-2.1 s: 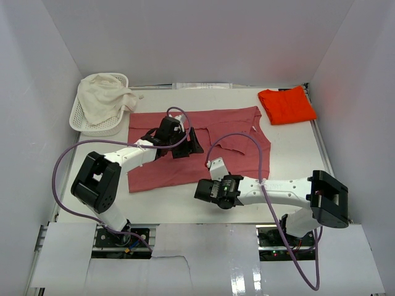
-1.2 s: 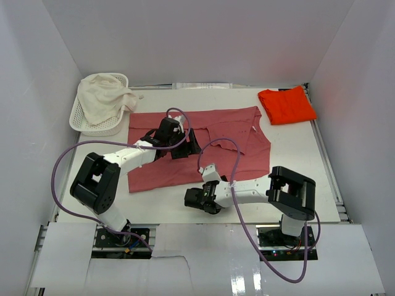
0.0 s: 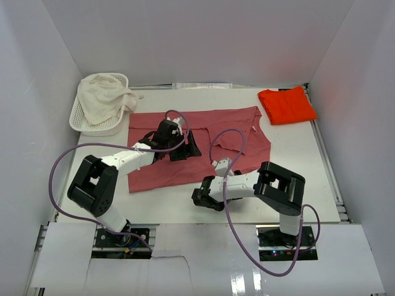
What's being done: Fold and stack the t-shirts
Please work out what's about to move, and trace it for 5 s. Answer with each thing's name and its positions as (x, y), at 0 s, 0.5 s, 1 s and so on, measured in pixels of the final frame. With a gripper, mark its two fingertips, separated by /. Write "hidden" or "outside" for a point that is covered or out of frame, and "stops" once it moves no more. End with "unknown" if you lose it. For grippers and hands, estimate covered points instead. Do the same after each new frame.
robot's left gripper: (187, 158)/(201, 154) (187, 157)/(201, 154) (187, 157)/(201, 154) (187, 157)/(201, 154) (187, 157)/(201, 154) (185, 158)/(199, 155) (185, 159)/(199, 156) (185, 159)/(199, 156) (185, 158)/(199, 155) (185, 159)/(199, 156) (161, 146)/(176, 139)
robot's right gripper: (242, 185)/(251, 183) (233, 184)/(242, 182) (236, 188)/(244, 186) (244, 185)/(246, 185) (234, 169)/(234, 169) (229, 152)/(231, 151) (223, 139)/(225, 137) (230, 136)/(236, 134) (231, 163)/(238, 162) (231, 184)/(236, 183) (230, 191)/(237, 189)

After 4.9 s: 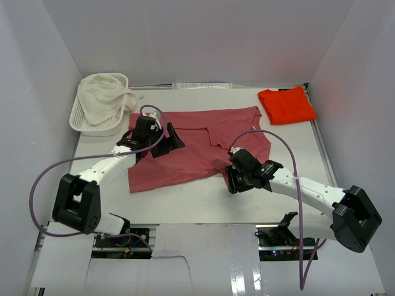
robot's left gripper: (169, 151)/(184, 145) (145, 154)/(160, 144) (139, 164)/(154, 154) (138, 173)/(153, 162) (136, 191)/(147, 177) (130, 204)/(138, 188) (129, 199)/(133, 189) (131, 197)/(134, 188) (133, 191)/(133, 191) (134, 186)/(134, 186) (133, 180)/(133, 180)
robot's right gripper: (230, 190)/(237, 188) (229, 192)/(236, 189) (230, 187)/(230, 187) (236, 189)/(236, 189) (245, 178)/(245, 178) (249, 171)/(249, 171) (247, 171)/(247, 171) (247, 171)/(247, 171) (249, 172)/(249, 172) (263, 168)/(263, 168) (269, 152)/(269, 152)

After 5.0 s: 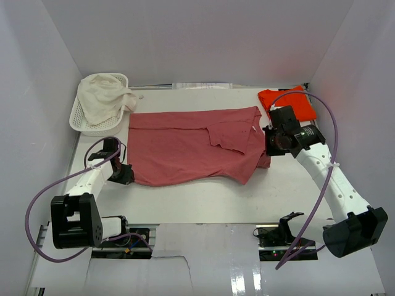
dusty red t-shirt: (197, 146) (197, 146) (196, 143) (196, 141) (196, 139) (196, 139) stops
robot's left gripper: (133, 180)/(133, 180) (131, 182)/(131, 182) (129, 178)/(129, 178) (128, 172)/(128, 172) (127, 165)/(127, 165) (126, 161)/(126, 161) (126, 153)/(126, 153) (127, 153)/(127, 153) (127, 148)/(127, 148) (127, 146)/(127, 146) (127, 143)/(127, 143)
robot's right gripper: (269, 152)/(269, 152) (270, 150)/(270, 150) (271, 142)/(271, 142) (272, 135)/(272, 135) (272, 135)/(272, 135) (270, 130)/(270, 130) (267, 126)/(267, 126) (264, 122)/(264, 122) (262, 118)/(262, 118) (259, 115)/(259, 115) (257, 111)/(257, 111)

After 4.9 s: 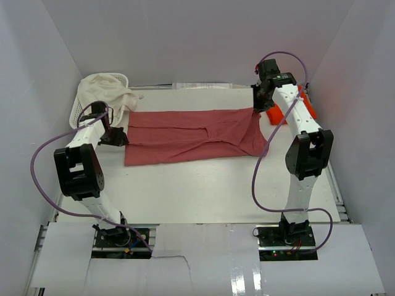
robot's left gripper: (127, 143)/(127, 143) (127, 144)/(128, 138) (122, 142)/(129, 125) (139, 131)/(154, 119) (138, 130)/(154, 119) (138, 130)/(154, 119) (138, 130)/(154, 119) (139, 131)/(155, 121) (148, 132)/(164, 123) (150, 157)/(165, 148) (145, 161)/(159, 150)
robot's right gripper: (257, 112)/(257, 112) (254, 111)/(257, 111) (250, 120)/(255, 120) (235, 140)/(239, 140) (231, 142)/(236, 143) (233, 141)/(233, 141) (226, 119)/(226, 119) (217, 117)/(220, 117) (229, 123)/(235, 123) (256, 146)/(263, 147) (260, 149)/(266, 150)

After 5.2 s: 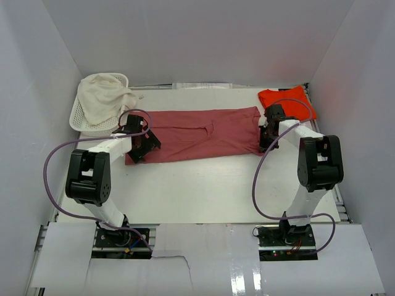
dusty red t-shirt: (196, 134) (196, 135) (196, 135) (196, 135) (196, 135) (196, 135) (196, 135) (196, 134) (194, 137) (191, 144) (195, 150)
robot's left gripper: (144, 159)/(158, 148) (142, 159)/(156, 147) (138, 161)/(153, 150) (143, 152)/(158, 141) (143, 135)/(159, 126) (133, 136)/(147, 126) (140, 117)/(143, 116) (144, 115)/(144, 115) (146, 132)/(146, 132) (141, 153)/(141, 153) (153, 173)/(153, 173)
robot's right gripper: (262, 151)/(262, 151) (268, 150)/(268, 150) (273, 145)/(278, 146) (264, 139)/(264, 139) (250, 143)/(250, 143) (250, 145)/(250, 145) (250, 145)/(250, 145) (249, 146)/(249, 146) (248, 136)/(248, 136) (246, 125)/(246, 125) (240, 116)/(240, 116)

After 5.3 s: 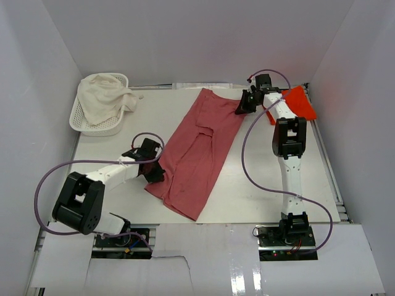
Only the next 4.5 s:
dusty red t-shirt: (197, 154) (198, 159) (198, 163) (198, 168) (198, 168) (198, 168) (198, 166) (200, 159) (202, 149) (202, 150)
robot's left gripper: (163, 182)/(163, 182) (183, 198)/(183, 198) (181, 218)/(181, 218) (169, 191)/(177, 188) (161, 147)/(167, 144) (171, 142)/(171, 142) (176, 144)/(176, 144) (181, 133)/(181, 133) (184, 125)/(184, 125) (184, 126)/(184, 126)
robot's right gripper: (235, 113)/(235, 113) (218, 112)/(218, 112) (215, 109)/(215, 109) (212, 100)/(213, 101) (220, 104)/(220, 104) (224, 158)/(224, 158) (220, 158)/(220, 158) (221, 147)/(221, 147) (225, 142)/(225, 142) (229, 142)/(233, 142)

